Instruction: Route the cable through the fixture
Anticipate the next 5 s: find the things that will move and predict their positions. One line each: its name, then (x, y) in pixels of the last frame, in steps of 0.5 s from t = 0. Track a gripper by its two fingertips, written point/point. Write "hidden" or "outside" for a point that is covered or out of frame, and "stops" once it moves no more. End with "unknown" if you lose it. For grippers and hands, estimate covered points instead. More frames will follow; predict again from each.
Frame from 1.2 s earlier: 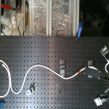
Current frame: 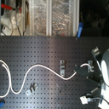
white cable with red marking: (47, 68) (47, 68) (47, 68) (47, 68) (47, 68) (47, 68) (47, 68) (47, 68) (48, 68) (49, 71) (49, 72)
robot's right gripper: (95, 77)/(96, 76) (90, 76)/(90, 75) (89, 73)/(89, 72) (82, 69)/(83, 68) (81, 69)/(82, 68) (81, 68)/(81, 67) (79, 67)/(80, 66) (78, 66)/(79, 65) (78, 64)/(78, 64) (81, 61)/(82, 60) (79, 58)/(80, 58)

